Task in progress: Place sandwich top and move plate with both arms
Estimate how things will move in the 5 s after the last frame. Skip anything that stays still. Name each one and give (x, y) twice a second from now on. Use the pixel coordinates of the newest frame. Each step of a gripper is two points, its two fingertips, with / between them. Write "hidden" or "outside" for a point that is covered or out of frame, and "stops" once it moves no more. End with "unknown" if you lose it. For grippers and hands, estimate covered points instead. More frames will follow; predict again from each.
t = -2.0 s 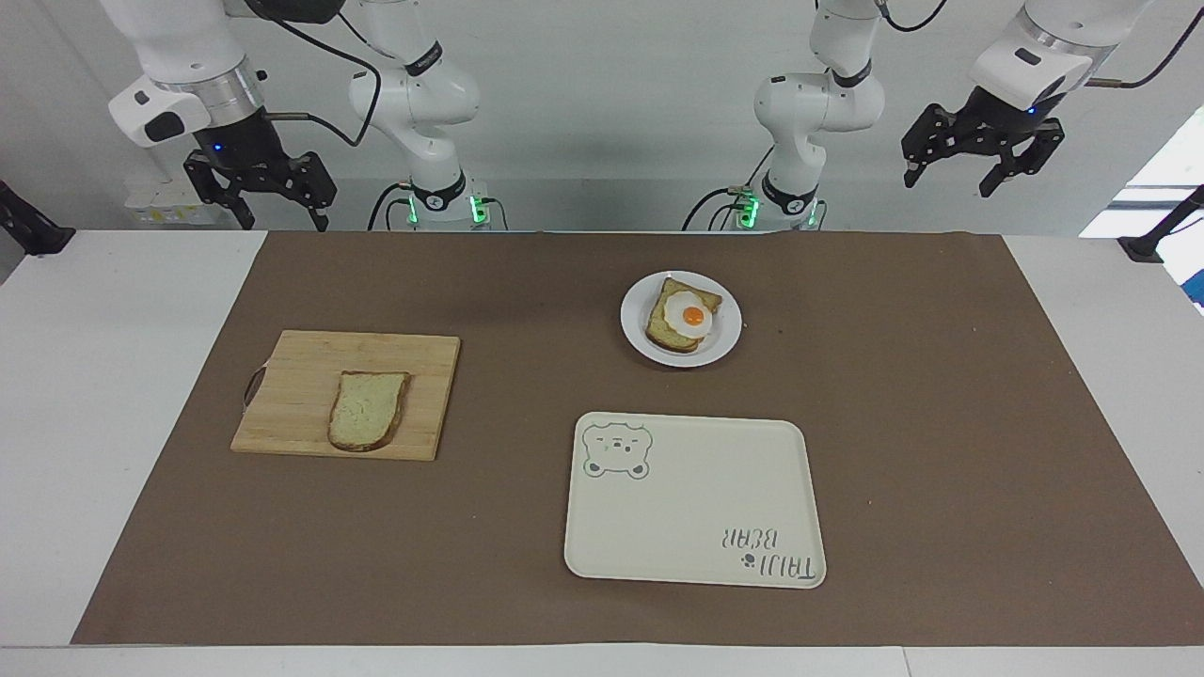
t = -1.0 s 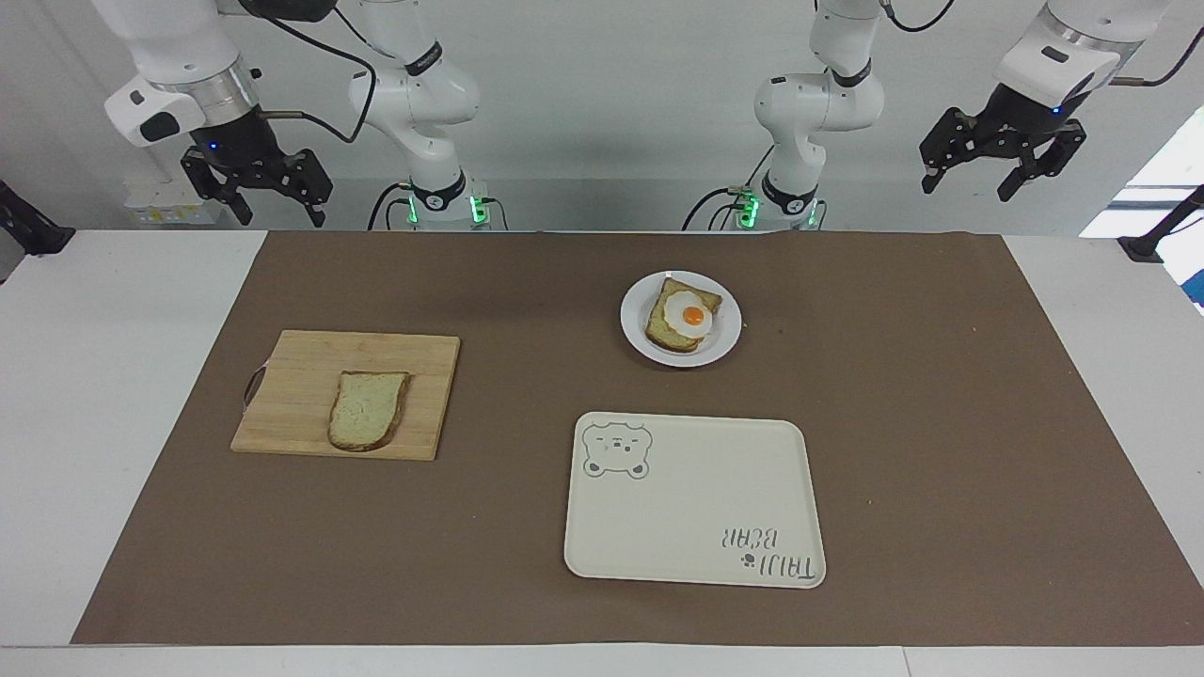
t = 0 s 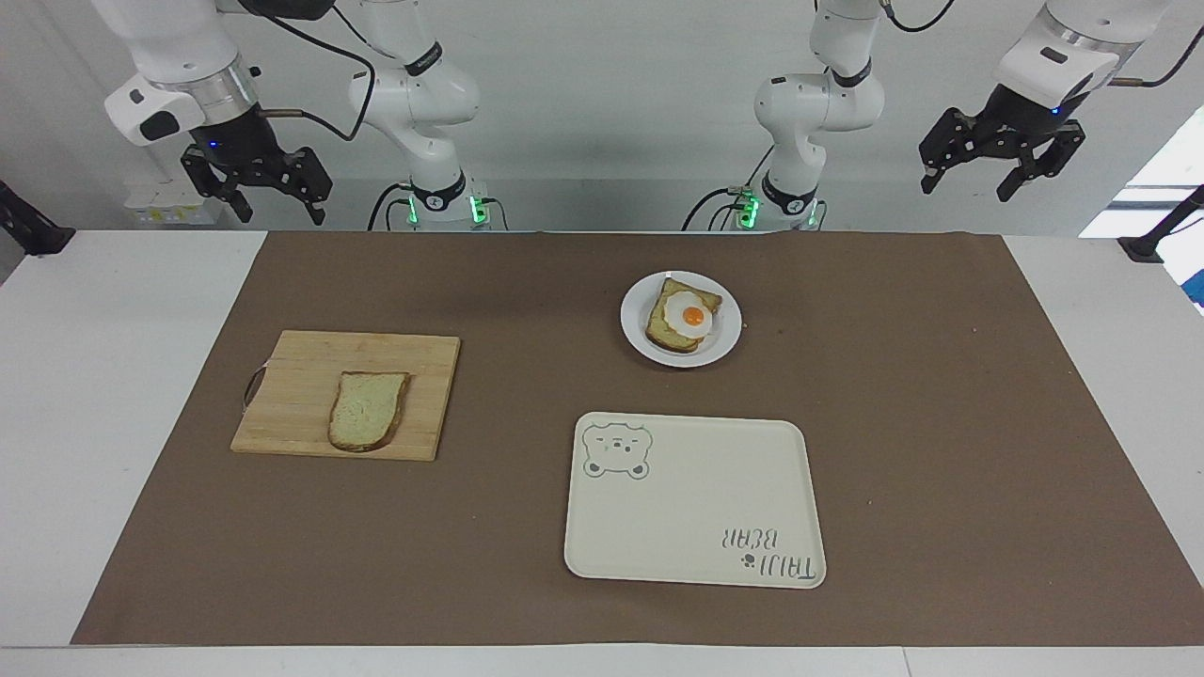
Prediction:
plain bread slice: (369, 410) (369, 410) (369, 410) (369, 410) (369, 410) (369, 410) (369, 410) (369, 410) (369, 410) (372, 408) (392, 376)
robot's right gripper: (250, 217)/(317, 219) (250, 220)/(318, 222) (237, 260)/(305, 263) (266, 350)/(328, 346) (293, 403)/(349, 395) (314, 412)/(365, 401) (312, 410)/(361, 398) (335, 408)/(353, 404) (340, 407)/(344, 406) (341, 405)/(344, 405) (356, 371)/(359, 371)

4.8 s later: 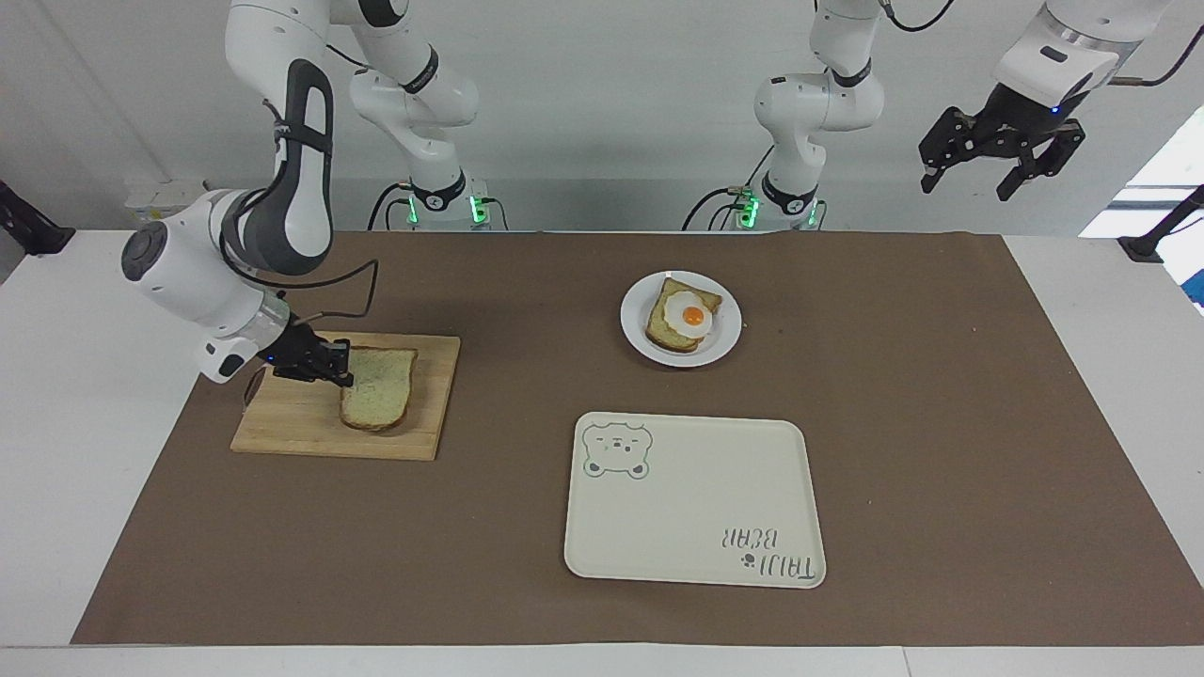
plain bread slice: (378, 387) (422, 353) (493, 340) (574, 335) (652, 320) (677, 311) stops
robot's left gripper: (929, 187)/(1001, 194) (929, 187)/(1001, 194) (930, 187)/(1001, 193) (930, 187)/(1001, 193) (929, 187)/(1001, 193) (929, 187)/(1001, 193) (929, 187)/(1001, 193) (929, 187)/(1001, 193) (929, 187)/(1000, 193) (923, 187)/(994, 194) (888, 185)/(953, 197)
robot's right gripper: (347, 383)/(350, 382) (393, 351)/(395, 350) (456, 342)/(458, 341) (541, 333)/(544, 332) (625, 315)/(628, 315) (653, 302)/(656, 301) (654, 310)/(657, 309) (645, 315)/(667, 310) (576, 346)/(627, 338) (515, 334)/(572, 328) (440, 289)/(502, 285)

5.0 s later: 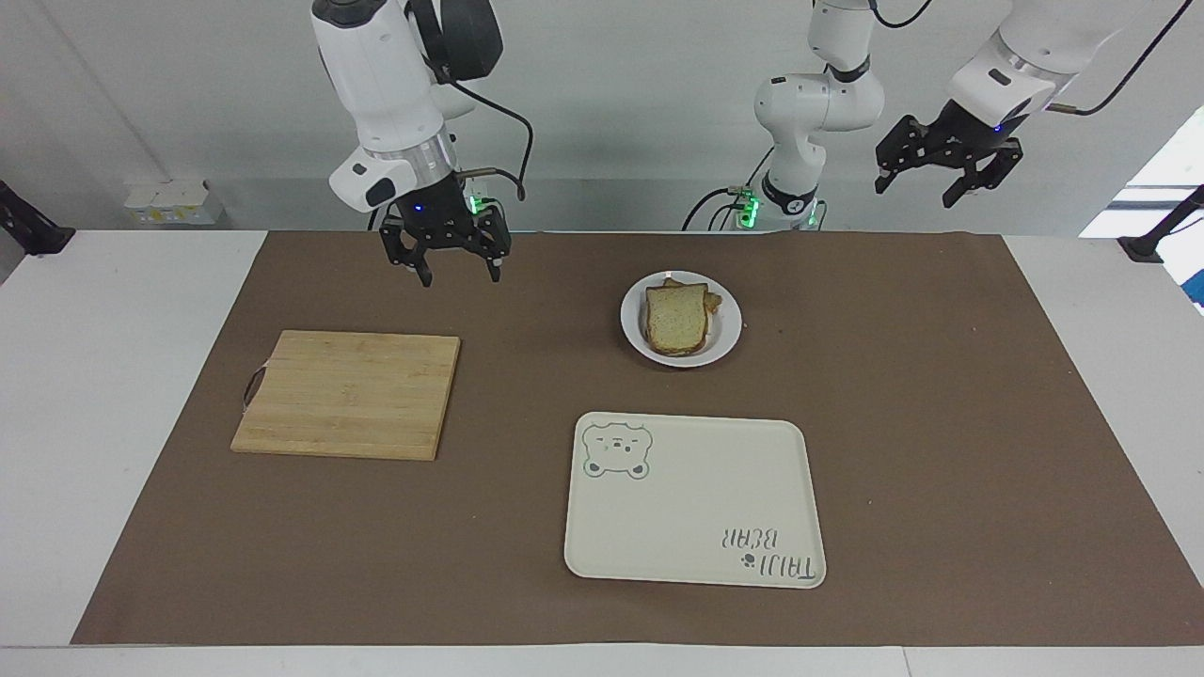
robot's left gripper: (883, 188)/(946, 200) (825, 235)/(877, 249) (771, 274)/(818, 287) (736, 318)/(776, 327) (731, 331)/(760, 343) (723, 319)/(748, 335) (722, 312)/(740, 326) (721, 312)/(737, 324) (719, 312)/(731, 321) (721, 315)/(723, 316) (720, 314)/(722, 315)
robot's right gripper: (432, 283)/(495, 279) (363, 249)/(429, 248) (302, 227)/(368, 229) (243, 213)/(309, 215) (251, 217)/(318, 217) (240, 224)/(310, 223) stops

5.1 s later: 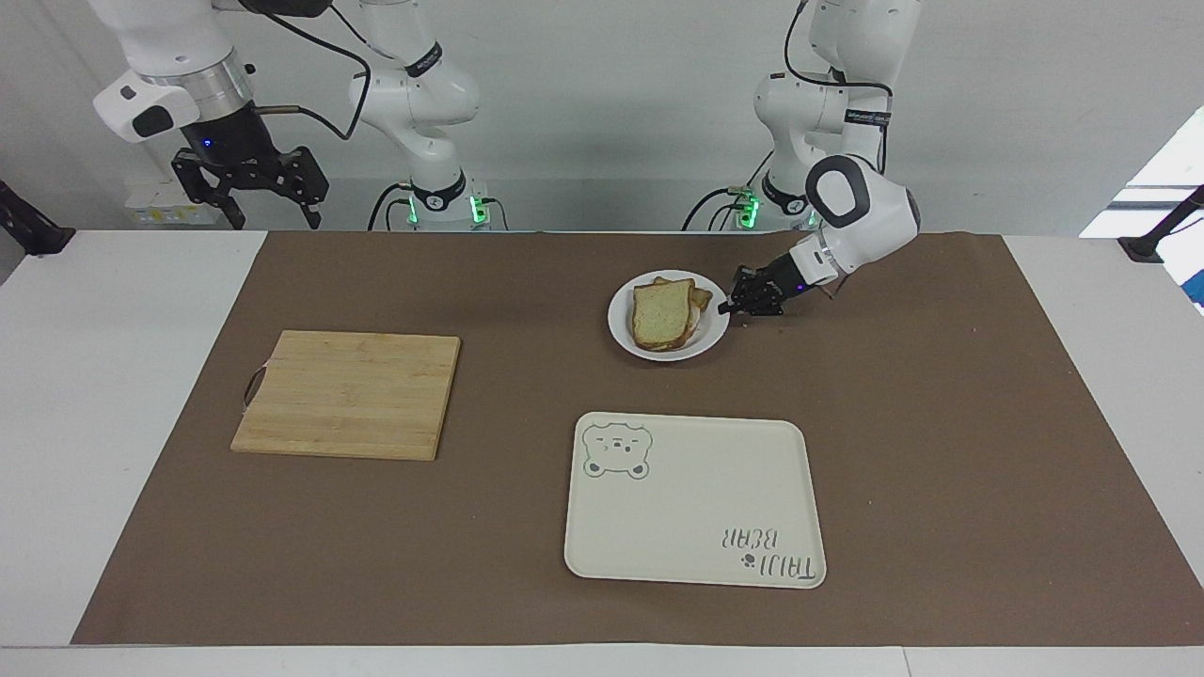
plain bread slice: (660, 314) (663, 322) (697, 358) (720, 445) (691, 478) (677, 489) stops
round white plate: (668, 316) (671, 322) (706, 357) (728, 440) (700, 473) (687, 485) stops
toast with fried egg: (672, 312) (676, 318) (709, 351) (728, 431) (700, 465) (687, 478) stops
robot's left gripper: (719, 314)/(721, 316) (720, 322)/(722, 324) (777, 355)/(778, 356) (801, 431)/(802, 432) (764, 466)/(765, 467) (750, 477)/(752, 477) (748, 480)/(761, 486) (774, 454)/(825, 471) (850, 377)/(918, 392) (911, 256)/(986, 267) (936, 176)/(1011, 184)

